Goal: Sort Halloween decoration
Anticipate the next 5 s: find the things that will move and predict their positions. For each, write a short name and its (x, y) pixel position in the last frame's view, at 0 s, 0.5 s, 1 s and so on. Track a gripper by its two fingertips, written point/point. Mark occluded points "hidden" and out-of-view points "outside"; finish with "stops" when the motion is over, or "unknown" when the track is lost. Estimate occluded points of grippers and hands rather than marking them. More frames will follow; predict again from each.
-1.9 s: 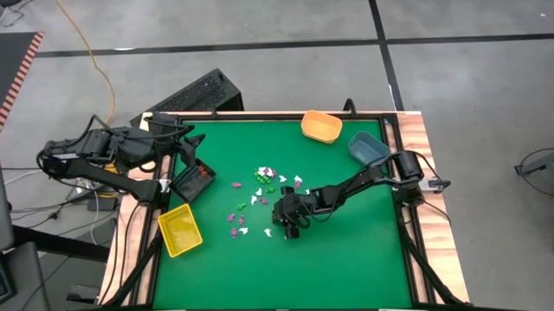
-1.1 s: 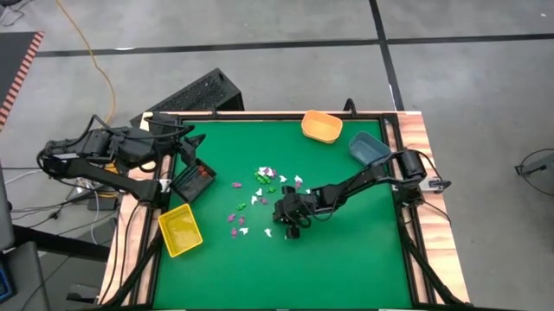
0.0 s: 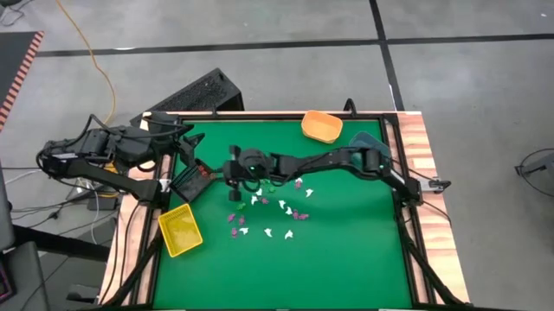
small reddish-brown decoration: (212, 175) (196, 174) (196, 171) (197, 169) (198, 170) (199, 172) (200, 173) (200, 173) hidden hidden hidden
robot's left gripper: (195, 126)/(204, 134) (194, 126)/(204, 134) (194, 125)/(204, 135) (194, 125)/(204, 135) (194, 125)/(204, 135) (196, 122)/(205, 132) (197, 121)/(205, 132) (200, 125)/(206, 136) (205, 129)/(212, 141) (213, 133)/(220, 145) (213, 133)/(220, 144)
robot's right gripper: (212, 178)/(212, 174) (194, 178)/(195, 174) (193, 174)/(194, 170) (194, 170)/(195, 166) (195, 174)/(197, 164) (205, 144)/(206, 135) (278, 123)/(278, 116) (326, 144)/(326, 139) (311, 183)/(312, 179) (304, 213)/(304, 207) (302, 222)/(303, 211)

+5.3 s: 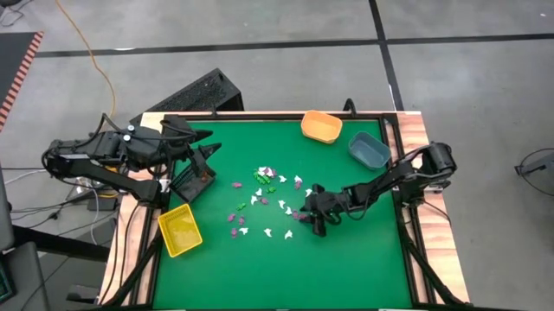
small purple decoration: (303, 217) (302, 213) (285, 206) (267, 198) (245, 202) (222, 208) (208, 212) stops
robot's left gripper: (213, 133)/(220, 144) (212, 131)/(220, 143) (212, 131)/(220, 143) (211, 132)/(219, 143) (208, 129)/(216, 140) (202, 126)/(209, 137) (203, 126)/(211, 137) (203, 126)/(211, 137) (203, 127)/(210, 138) (202, 128)/(210, 139) (203, 135)/(208, 143)
robot's right gripper: (300, 221)/(301, 211) (302, 215)/(302, 214) (298, 213)/(298, 213) (271, 200)/(271, 200) (230, 210)/(230, 210) (214, 218)/(214, 218) (213, 205)/(212, 199) (209, 214)/(209, 202) (204, 216)/(204, 204) (212, 218)/(212, 207) (227, 194)/(225, 184)

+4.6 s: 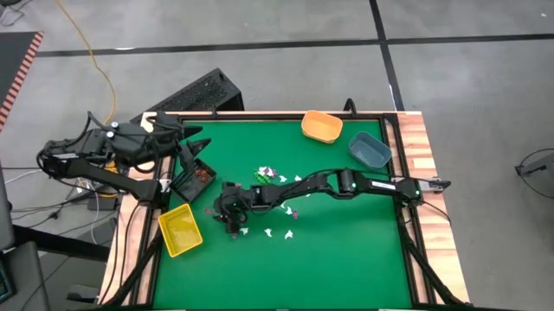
robot's left gripper: (202, 129)/(210, 140) (206, 139)/(209, 144) (228, 168)/(228, 168) (216, 199)/(216, 199) (202, 208)/(202, 208) (196, 213)/(196, 213) (221, 207)/(221, 207) (237, 197)/(237, 197) (211, 191)/(211, 191) (205, 189)/(205, 189) (198, 188)/(198, 188)
robot's right gripper: (215, 218)/(214, 208) (243, 181)/(241, 172) (327, 116)/(327, 115) (335, 120)/(335, 120) (327, 127)/(327, 127) (327, 130)/(327, 130) (327, 130)/(327, 130) (311, 144)/(311, 144) stops

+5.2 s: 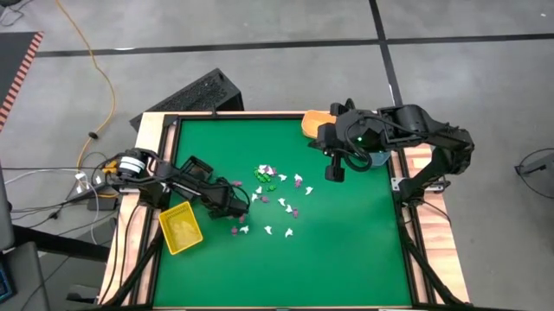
small purple decoration: hidden hidden (224, 196) (224, 196) (224, 196) (224, 196) (223, 195) (222, 195) (201, 207) (190, 227) (187, 234)
robot's left gripper: (202, 192)/(202, 192) (243, 198)/(243, 198) (225, 165)/(225, 165) (210, 150)/(212, 154) (207, 148)/(214, 157) (207, 149)/(213, 158) (206, 149)/(213, 158) (203, 146)/(210, 155) (199, 140)/(206, 149) stops
robot's right gripper: (310, 146)/(310, 146) (309, 144)/(309, 144) (274, 164)/(274, 164) (232, 188)/(232, 180) (216, 200)/(216, 189) (225, 201)/(224, 190) (228, 198)/(228, 194) (224, 195)/(224, 195) (203, 206)/(203, 205) (191, 228)/(191, 228) (188, 234)/(188, 234)

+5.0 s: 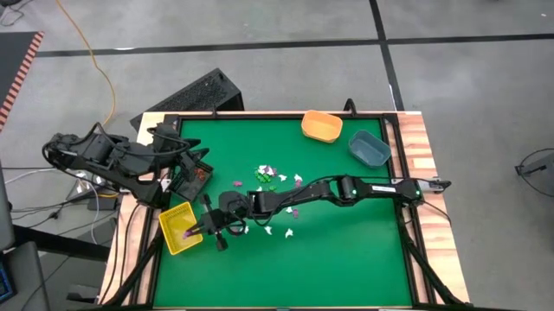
small purple decoration: (187, 234) (190, 237) (177, 231) (172, 228) stops
small purple decoration: (237, 183) (237, 183) hidden (237, 183) (237, 183) (237, 183) (237, 183) (235, 183) (211, 194) (195, 219) (191, 233)
robot's right gripper: (188, 234)/(188, 234) (191, 240)/(189, 234) (197, 227)/(195, 220) (228, 168)/(228, 161) (236, 187)/(235, 181) (232, 189)/(232, 182) (240, 187)/(240, 182) (235, 183)/(235, 182) (209, 197)/(209, 196) (193, 218)/(193, 218) (190, 230)/(190, 230)

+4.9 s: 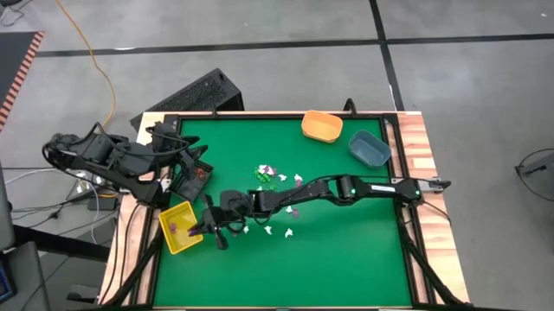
robot's right gripper: (189, 232)/(189, 231) (188, 236)/(188, 235) (189, 236)/(189, 235) (191, 237)/(191, 237) (192, 239)/(190, 234) (189, 221)/(188, 215) (228, 194)/(226, 188) (229, 218)/(225, 213) (231, 222)/(227, 217) (232, 217)/(229, 213) (235, 216)/(233, 212)

